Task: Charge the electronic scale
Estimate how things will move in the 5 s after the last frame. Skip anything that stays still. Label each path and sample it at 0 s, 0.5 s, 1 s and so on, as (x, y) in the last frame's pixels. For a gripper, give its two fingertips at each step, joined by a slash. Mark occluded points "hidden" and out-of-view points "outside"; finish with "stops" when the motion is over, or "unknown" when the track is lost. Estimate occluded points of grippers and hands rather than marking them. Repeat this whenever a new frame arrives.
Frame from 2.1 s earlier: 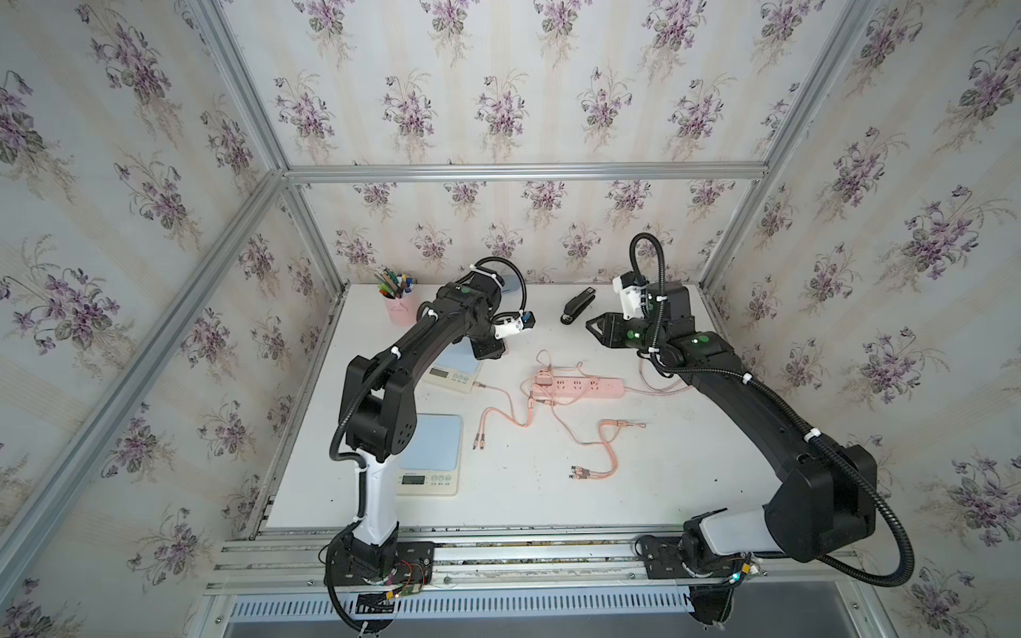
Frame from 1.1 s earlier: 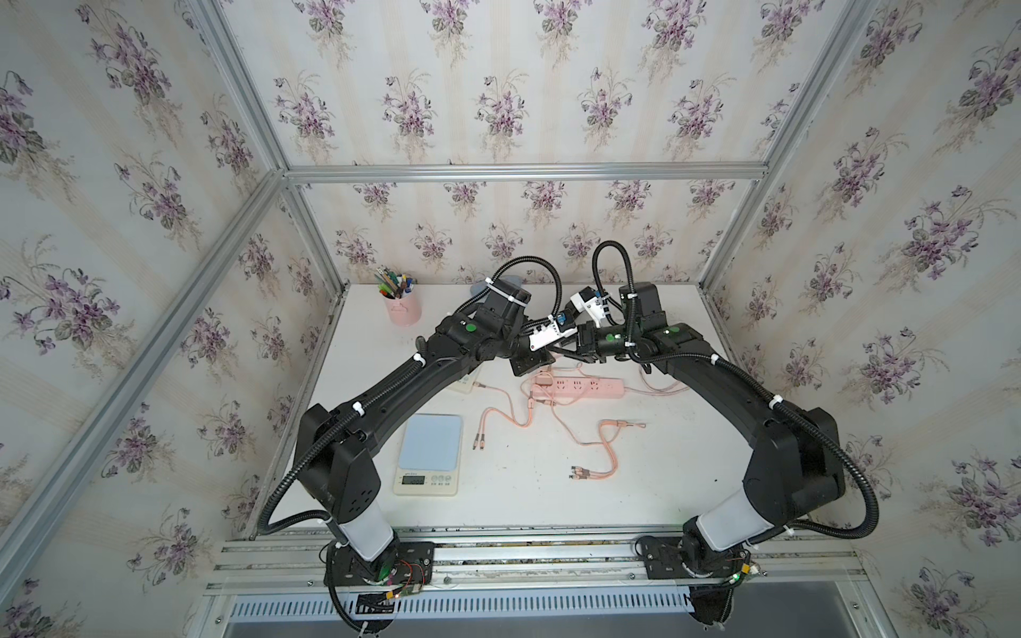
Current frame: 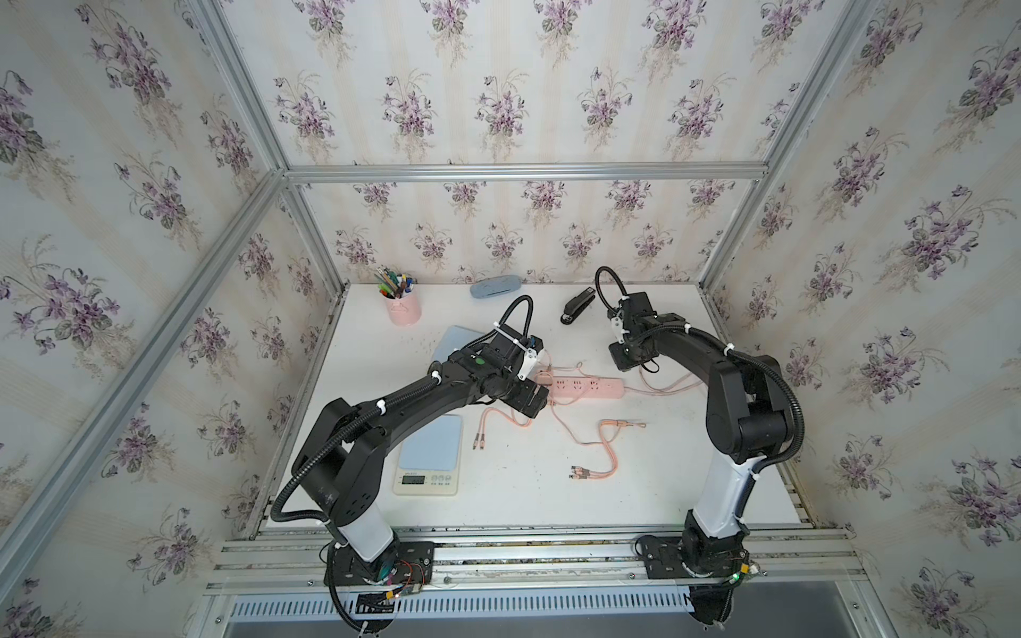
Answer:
right gripper: (613, 356)/(624, 370) (601, 378)/(611, 389) (584, 357)/(598, 372) (566, 389)/(585, 400) (574, 384)/(594, 394) (577, 388)/(598, 397) (577, 388)/(598, 397) (575, 389)/(596, 398) (574, 389)/(594, 399) (570, 388)/(589, 397) (572, 365)/(592, 379)

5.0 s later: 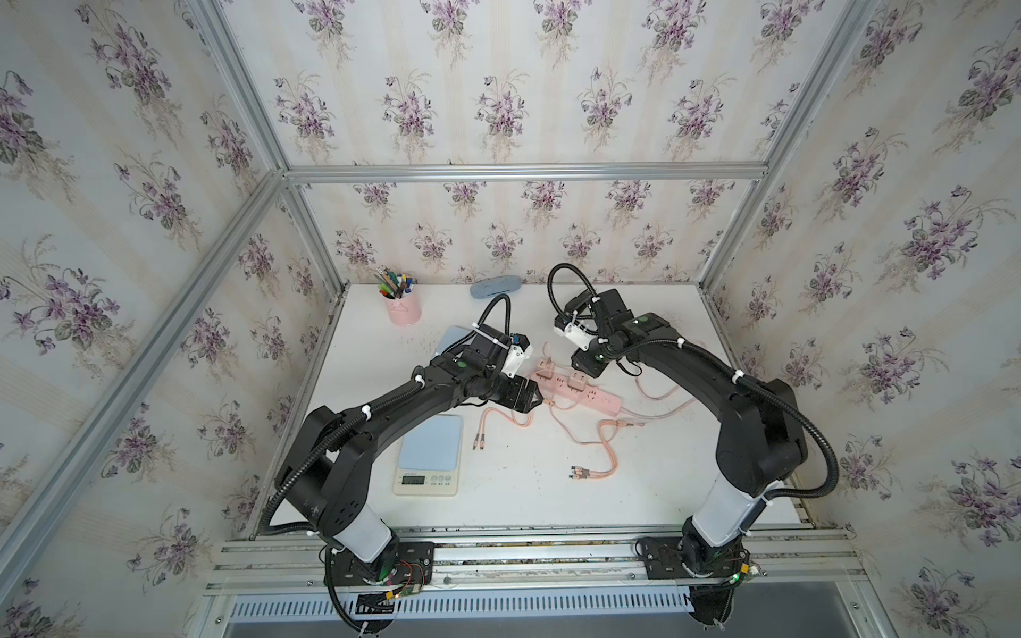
pink multi-head charging cable: (598, 442) (598, 442) (598, 442) (598, 442) (598, 442) (595, 442) (581, 439) (582, 437) (586, 433) (594, 431) (606, 416)
left gripper: (531, 412)/(542, 394) (518, 419)/(526, 400) (517, 426)/(524, 408) (519, 426)/(526, 409) (522, 429)/(528, 412) (523, 429)/(530, 412) (533, 427)/(541, 408) (531, 448)/(539, 427) (551, 437)/(557, 417) (566, 418)/(571, 396) (571, 410)/(577, 388)
right gripper: (573, 364)/(592, 378) (554, 413)/(570, 432) (552, 434)/(564, 452) (549, 441)/(562, 461) (554, 429)/(569, 449) (558, 434)/(574, 455) (573, 407)/(594, 439) (582, 412)/(600, 445) (588, 406)/(606, 440) (595, 397)/(612, 433) (597, 383)/(617, 421)

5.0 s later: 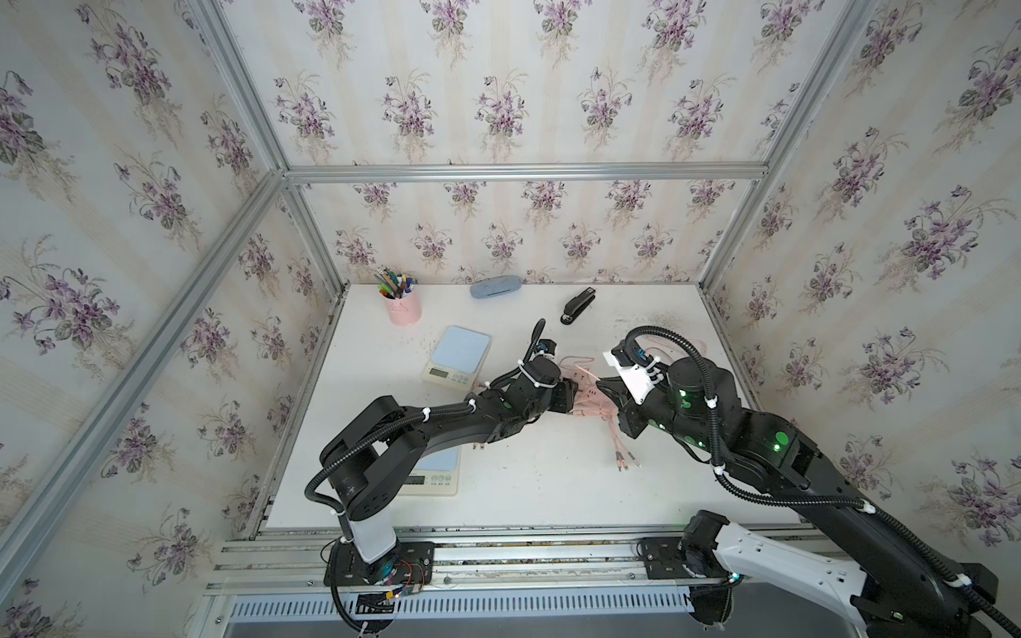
left gripper: (571, 410)/(577, 388) (562, 415)/(567, 391) (566, 409)/(578, 388) (574, 406)/(590, 390) (574, 402)/(590, 388) (570, 404)/(584, 391) (572, 394)/(585, 381) (577, 386)/(585, 378) (577, 388)/(584, 380) (563, 392)/(576, 380) (553, 414)/(568, 402)
right gripper: (597, 383)/(617, 421) (615, 375)/(628, 410) (624, 377)/(634, 405) (610, 369)/(626, 397) (599, 366)/(615, 389) (600, 362)/(614, 383) (597, 364)/(611, 382) (592, 364)/(601, 376) (594, 362)/(601, 375) stops

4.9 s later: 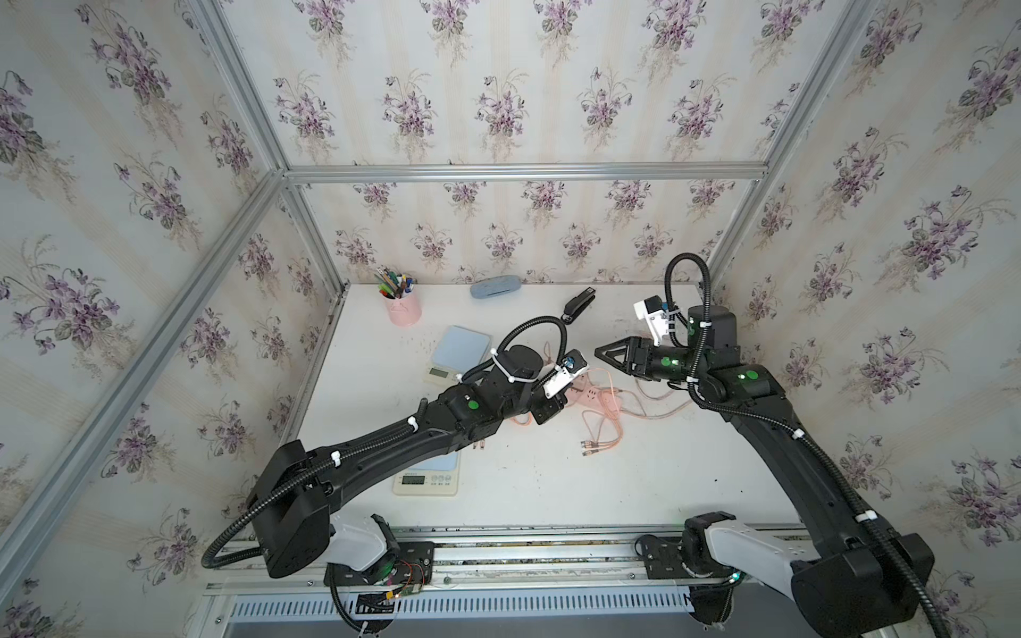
left gripper: (552, 413)/(568, 400) (555, 418)/(570, 407) (569, 393)/(577, 385) (575, 391)/(581, 384) (576, 392)/(582, 386) (552, 379)/(564, 368) (535, 360)/(543, 346) (535, 357)/(540, 343) (536, 371)/(542, 360) (525, 376)/(532, 363) (538, 376)/(544, 361)
right gripper: (595, 349)/(605, 362) (585, 368)/(594, 381) (580, 370)/(586, 381) (578, 372)/(583, 382) (577, 374)/(582, 384) (594, 361)/(603, 374) (603, 374)/(613, 389) (599, 380)/(609, 394) (594, 374)/(605, 388) (588, 373)/(600, 388) (578, 377)/(591, 390)

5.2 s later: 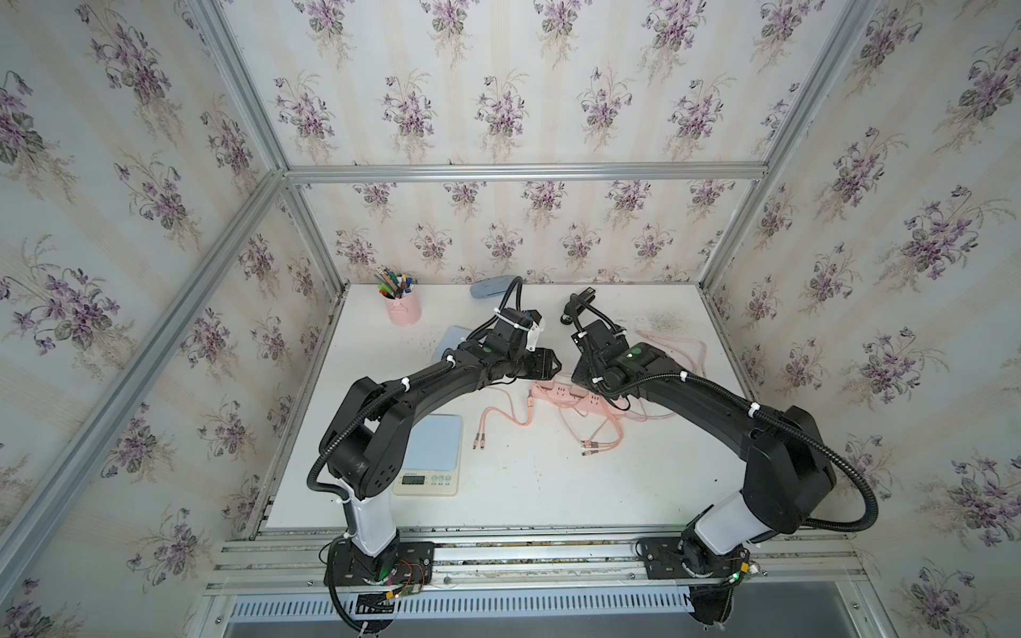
left gripper: (555, 378)/(562, 364) (544, 376)/(552, 364) (540, 379)/(548, 366) (539, 380)/(546, 367) (539, 380)/(546, 367) (533, 393)/(541, 378) (523, 416)/(534, 397) (549, 466)/(563, 448) (550, 463)/(563, 445) stops
right gripper: (573, 380)/(585, 392) (571, 381)/(584, 394) (567, 383)/(580, 395) (562, 384)/(576, 397) (558, 383)/(572, 396) (570, 380)/(584, 393) (592, 376)/(605, 389) (616, 427)/(624, 440) (611, 437)/(621, 450) (611, 429)/(621, 442) (611, 426)/(621, 439)

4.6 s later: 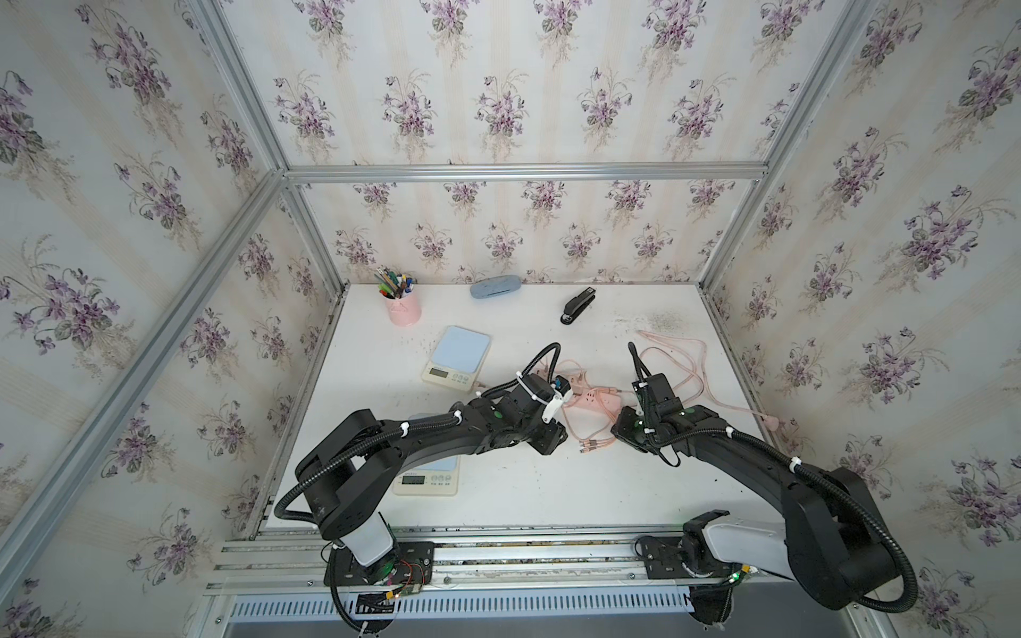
pink multi-head charging cable: (594, 426) (590, 424) (587, 420) (580, 416) (577, 416) (575, 416) (573, 416) (561, 420) (547, 424) stops
left gripper: (552, 451)/(566, 435) (553, 453)/(568, 437) (563, 445)/(579, 432) (564, 445)/(580, 432) (562, 443)/(578, 431) (560, 442)/(576, 429) (553, 439)/(569, 423) (535, 435)/(550, 422) (515, 431)/(530, 423) (517, 435)/(531, 429) (504, 437)/(520, 431)
right gripper: (611, 427)/(621, 440) (611, 423)/(620, 436) (608, 412)/(616, 425) (596, 408)/(606, 419) (593, 407)/(602, 417) (589, 405)/(599, 415) (589, 402)/(598, 412) (572, 408)/(584, 420) (552, 415)/(566, 431) (544, 435)/(560, 451) (541, 442)/(555, 456)

